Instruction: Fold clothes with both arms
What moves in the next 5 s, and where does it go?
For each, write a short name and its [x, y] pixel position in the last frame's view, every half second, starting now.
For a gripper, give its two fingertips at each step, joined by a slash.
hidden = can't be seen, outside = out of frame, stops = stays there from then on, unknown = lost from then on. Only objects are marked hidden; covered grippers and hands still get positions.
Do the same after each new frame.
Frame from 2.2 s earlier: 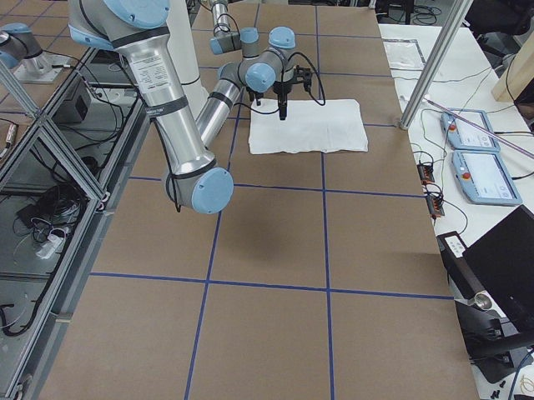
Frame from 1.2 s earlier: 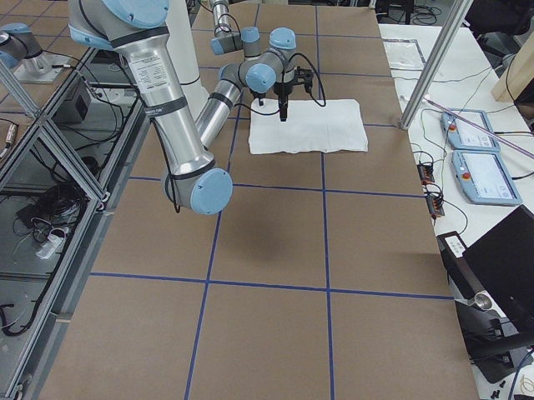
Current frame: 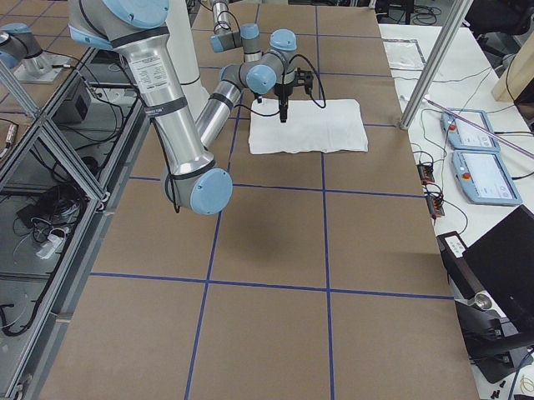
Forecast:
robot's right gripper: [283, 105]/[283, 122] [283, 105]/[283, 122] [282, 105]/[281, 122] [272, 108]/[266, 123] [261, 119]/[250, 131] [258, 129]/[247, 140] [258, 133]/[247, 144] stops

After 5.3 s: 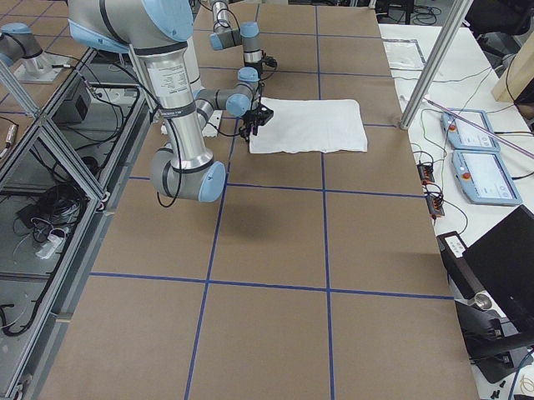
white cloth: [308, 126] [308, 125] [308, 125] [298, 122] [276, 117] [279, 116] [286, 116] [292, 116] [293, 118] stops
robot's left gripper: [259, 101]/[259, 101] [259, 102]/[259, 102] [258, 100]/[258, 100] [252, 89]/[252, 89] [233, 73]/[234, 73] [247, 70]/[247, 70] [277, 68]/[277, 68] [295, 75]/[296, 75] [309, 85]/[309, 85] [310, 87]/[311, 87] [309, 83]/[317, 85]
robot's right gripper: [255, 135]/[247, 143] [252, 136]/[251, 136] [255, 131]/[254, 132] [246, 117]/[245, 118] [226, 103]/[225, 104] [247, 104]/[246, 105] [280, 103]/[279, 104] [300, 110]/[300, 111] [305, 114]/[304, 115] [307, 115]/[306, 116] [314, 107]/[305, 118]

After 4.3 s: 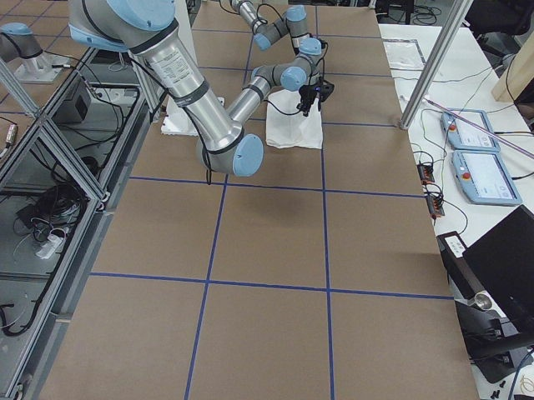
robot's left gripper: [310, 87]/[310, 87] [309, 86]/[313, 87] [311, 78]/[322, 80] [322, 60]/[329, 63] [334, 20]/[336, 26] outside/[327, 0] outside outside outside outside outside
robot's right gripper: [306, 115]/[306, 116] [311, 110]/[305, 117] [318, 107]/[308, 120] [338, 125]/[331, 140] [357, 159]/[355, 178] [348, 202]/[351, 227] [327, 231]/[333, 260] [315, 242]/[319, 271] [305, 249]/[307, 278] [304, 249]/[304, 278] [297, 253]/[297, 283]

